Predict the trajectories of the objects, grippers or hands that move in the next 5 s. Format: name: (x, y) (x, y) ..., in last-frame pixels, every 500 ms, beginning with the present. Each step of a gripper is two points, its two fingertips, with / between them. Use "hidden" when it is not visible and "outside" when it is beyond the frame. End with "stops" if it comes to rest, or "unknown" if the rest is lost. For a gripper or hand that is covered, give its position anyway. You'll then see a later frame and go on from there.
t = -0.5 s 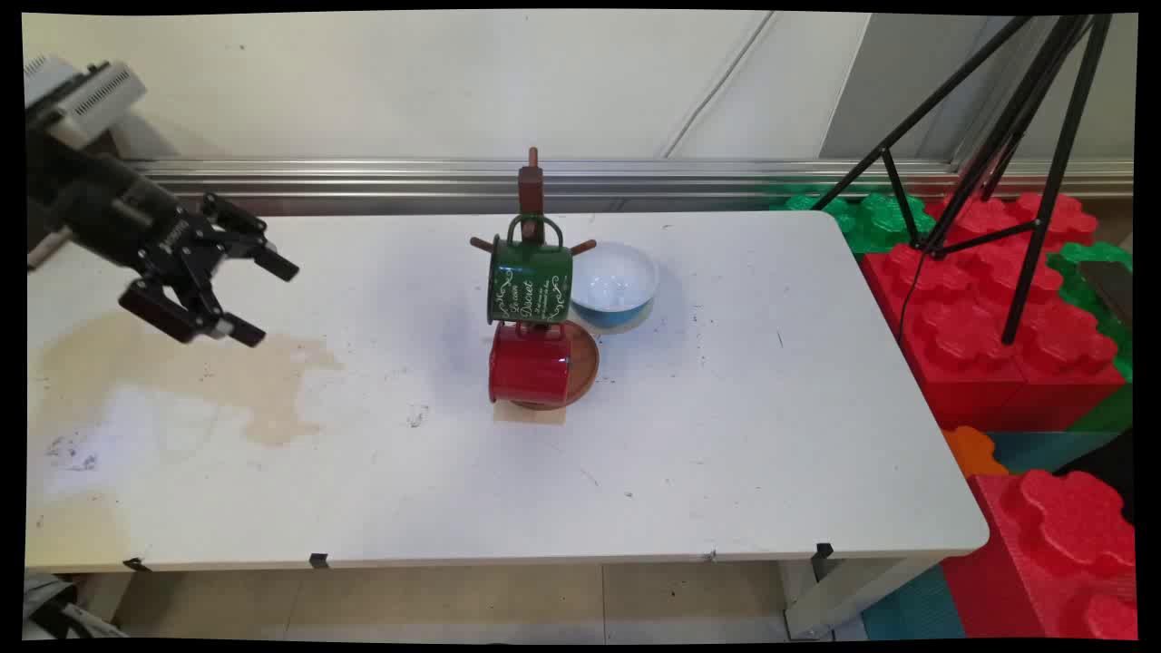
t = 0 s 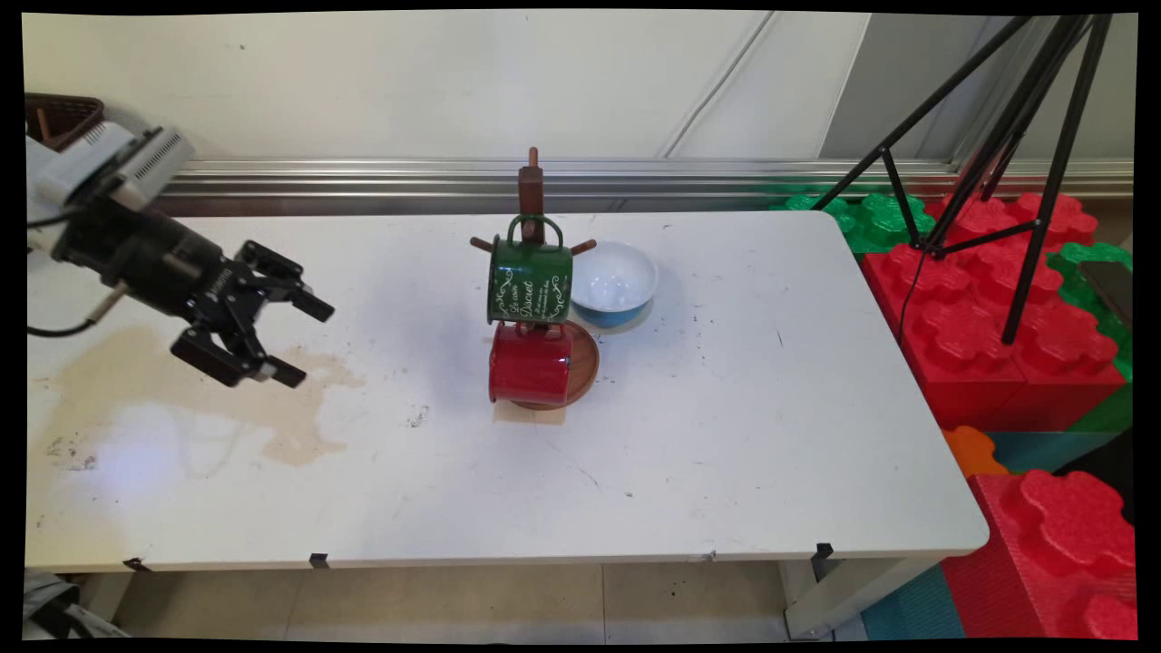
black robot gripper: (330, 314)/(301, 379) (367, 330)/(344, 395) (404, 347)/(387, 411) (437, 359)/(429, 419) (464, 363)/(463, 423) (480, 361)/(481, 418) (497, 360)/(500, 415) (509, 368)/(511, 408) (520, 384)/(520, 398) stops

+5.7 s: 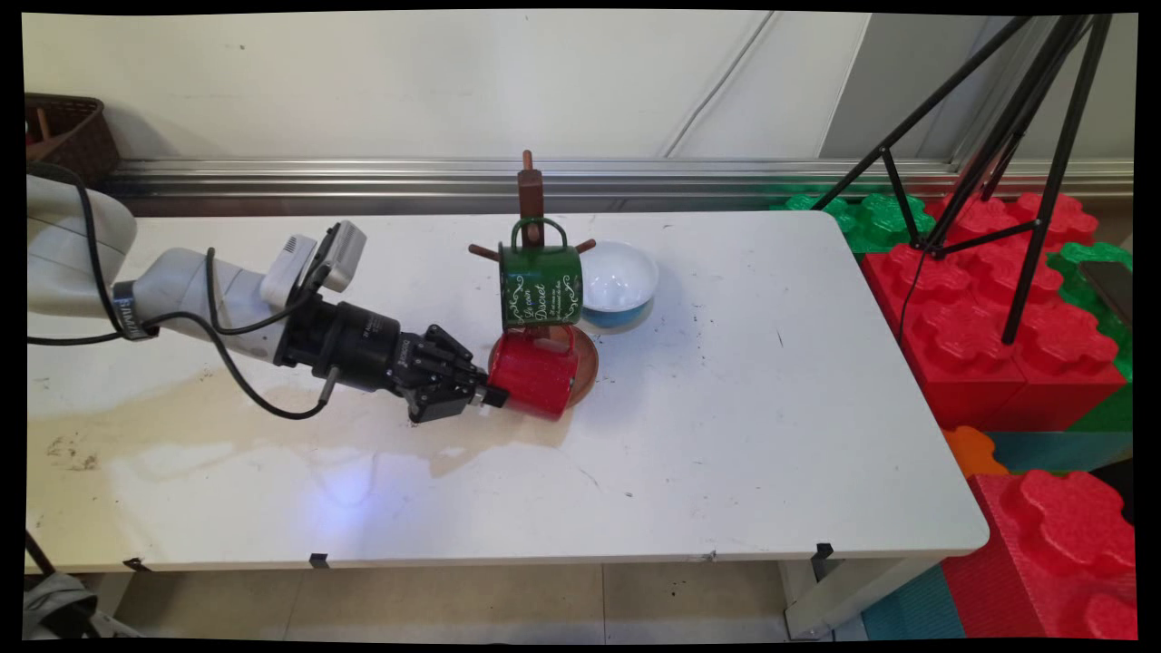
red mug: (533, 374) (527, 383) (517, 390) (480, 387) (444, 383) (403, 374) (359, 363) (318, 365) (285, 374) (274, 382) (272, 383)
black robot gripper: (508, 392)/(506, 399) (498, 398)/(496, 405) (486, 403)/(483, 410) (447, 400)/(444, 407) (409, 396)/(405, 403) (367, 387)/(362, 394) (321, 374)/(315, 382) (279, 375)/(274, 383) (246, 384)/(241, 391) (237, 391)/(231, 398) (236, 392)/(230, 399)

